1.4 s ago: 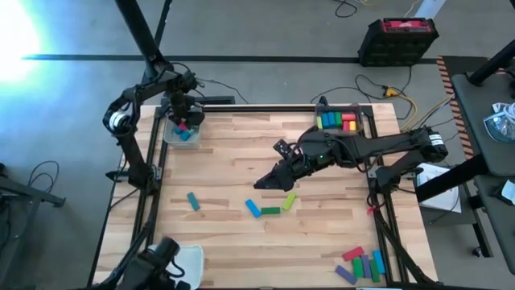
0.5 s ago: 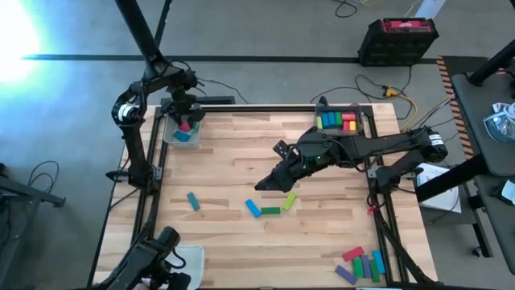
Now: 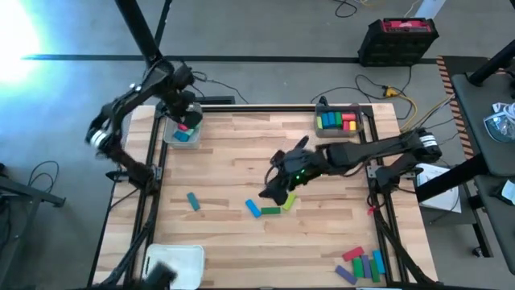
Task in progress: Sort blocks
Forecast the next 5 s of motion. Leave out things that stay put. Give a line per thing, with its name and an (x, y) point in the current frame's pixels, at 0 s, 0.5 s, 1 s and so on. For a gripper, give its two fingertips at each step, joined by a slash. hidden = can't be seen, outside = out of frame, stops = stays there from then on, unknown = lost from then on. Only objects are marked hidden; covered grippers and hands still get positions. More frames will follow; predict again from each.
left gripper: (183, 122)/(192, 126) (184, 151)/(195, 152) (186, 179)/(197, 178) (187, 202)/(199, 199) (188, 203)/(198, 200) (189, 204)/(197, 200) (199, 223)/(207, 220) (181, 261)/(189, 260) (176, 266)/(184, 267) (175, 262)/(183, 264) (173, 258)/(187, 260)
right gripper: (258, 194)/(261, 197) (250, 201)/(254, 206) (242, 207)/(246, 216) (239, 208)/(244, 220) (256, 187)/(258, 202) (273, 165)/(273, 185) (292, 180)/(294, 197) (292, 201)/(295, 215) (289, 204)/(292, 216) (287, 202)/(289, 213) (289, 201)/(290, 211)

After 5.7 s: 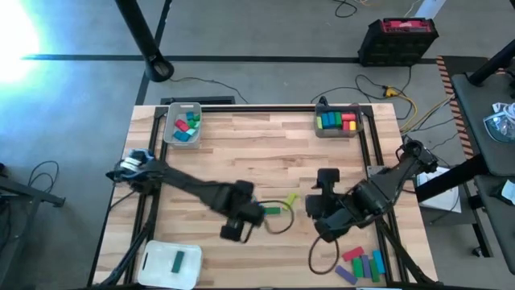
long blue block: hidden hidden hidden hidden (230, 209) (191, 243) hidden hidden (186, 259) stops
left gripper: (237, 220)/(248, 209) (248, 216)/(262, 207) (247, 212)/(259, 205) (245, 211)/(252, 205) (228, 213)/(228, 205) (191, 248)/(185, 242) (186, 257)/(178, 254) (188, 258)/(180, 257) (191, 257)/(182, 256) (196, 257)/(182, 255) (204, 248)/(191, 242)
right gripper: (310, 203)/(311, 217) (315, 211)/(315, 224) (315, 209)/(311, 219) (312, 203)/(310, 213) (301, 186)/(302, 198) (286, 168)/(287, 181) (284, 166)/(285, 179) (286, 168)/(286, 181) (292, 173)/(292, 186) (294, 174)/(294, 188) (305, 180)/(306, 196)

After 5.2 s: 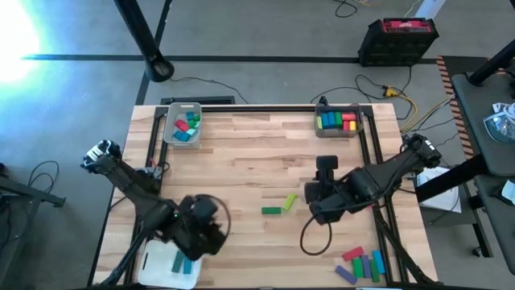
dark green block: (271, 210) (271, 210) (271, 210) (271, 210) hidden hidden (188, 242) hidden hidden hidden (169, 256)
left gripper: (208, 244)/(194, 237) (251, 214)/(248, 201) (264, 216)/(262, 202) (271, 216)/(271, 204) (268, 215)/(268, 207) (255, 224)/(253, 216) (201, 246)/(195, 240) (176, 265)/(168, 262) (174, 266)/(164, 263) (175, 261)/(164, 258) (181, 256)/(169, 253)
right gripper: (310, 183)/(311, 199) (332, 177)/(333, 191) (336, 191)/(337, 204) (338, 198)/(337, 211) (333, 190)/(333, 203) (323, 172)/(320, 184) (311, 167)/(307, 179) (303, 173)/(298, 186) (304, 173)/(300, 186) (308, 170)/(304, 184) (311, 168)/(308, 183)

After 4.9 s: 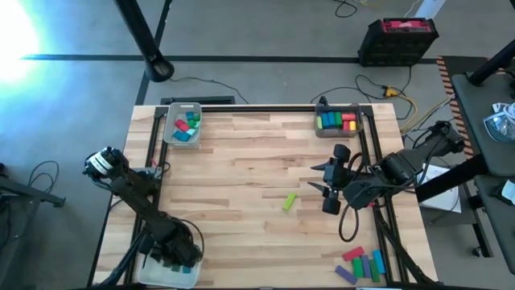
lime green block: (289, 201) (289, 201) (289, 201) (289, 201) hidden hidden hidden hidden hidden (169, 272) (162, 261)
left gripper: (175, 258)/(163, 255) (203, 251)/(191, 245) (241, 234)/(229, 226) (286, 209)/(274, 202) (294, 205)/(283, 198) (291, 204)/(283, 199) (260, 214)/(252, 209) (206, 247)/(198, 243) (186, 261)/(178, 258) (175, 268)/(167, 267) (166, 259)/(158, 257)
right gripper: (311, 168)/(307, 182) (313, 172)/(311, 187) (318, 164)/(316, 181) (325, 147)/(322, 169) (335, 149)/(334, 171) (338, 147)/(338, 167) (328, 151)/(329, 170) (296, 164)/(295, 182) (294, 160)/(293, 178) (301, 151)/(300, 169) (305, 152)/(303, 169)

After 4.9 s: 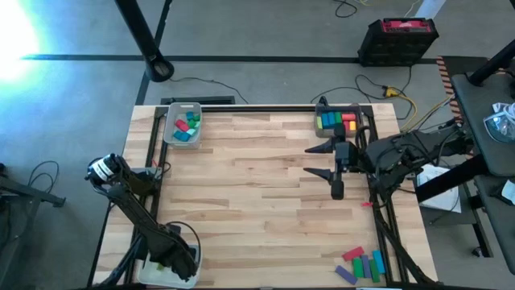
left gripper: (167, 259)/(159, 258) (163, 256)/(154, 255) (166, 257)/(152, 255) (188, 265)/(174, 261) (272, 224)/(265, 218) (311, 225)/(307, 216) (304, 239)/(299, 227) (298, 251)/(291, 236) (291, 263)/(284, 246) (291, 254)/(284, 236) (280, 245)/(273, 226)
right gripper: (304, 151)/(303, 168) (307, 152)/(305, 169) (313, 158)/(315, 176) (319, 166)/(323, 184) (334, 192)/(343, 209) (339, 207)/(343, 221) (337, 222)/(337, 235) (339, 238)/(341, 251) (340, 255)/(345, 267) (348, 250)/(353, 260) (343, 246)/(347, 254)

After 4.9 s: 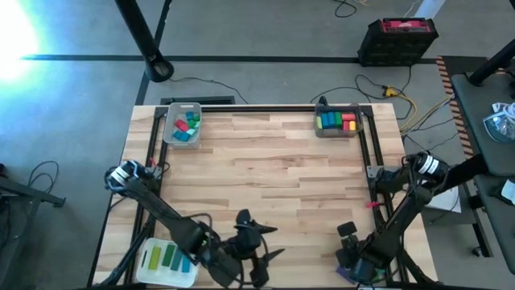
long red block: hidden hidden (280, 225) (275, 218) (271, 210) (251, 222) hidden hidden hidden hidden hidden
left gripper: (285, 249)/(278, 229) (258, 231)/(251, 213) (264, 233)/(259, 214) (274, 231)/(268, 209) (279, 222)/(272, 205) (256, 229)/(251, 217) (226, 244)/(221, 235) (203, 256)/(196, 250) (190, 263)/(181, 259) stops
right gripper: (348, 250)/(352, 258) (323, 234)/(327, 241) (290, 221)/(290, 231) (272, 210)/(271, 220) (268, 202)/(267, 213) (266, 196)/(265, 213) (267, 201)/(267, 223) (270, 215)/(272, 237) (279, 225)/(281, 247) (295, 228)/(297, 249) (311, 232)/(312, 251)

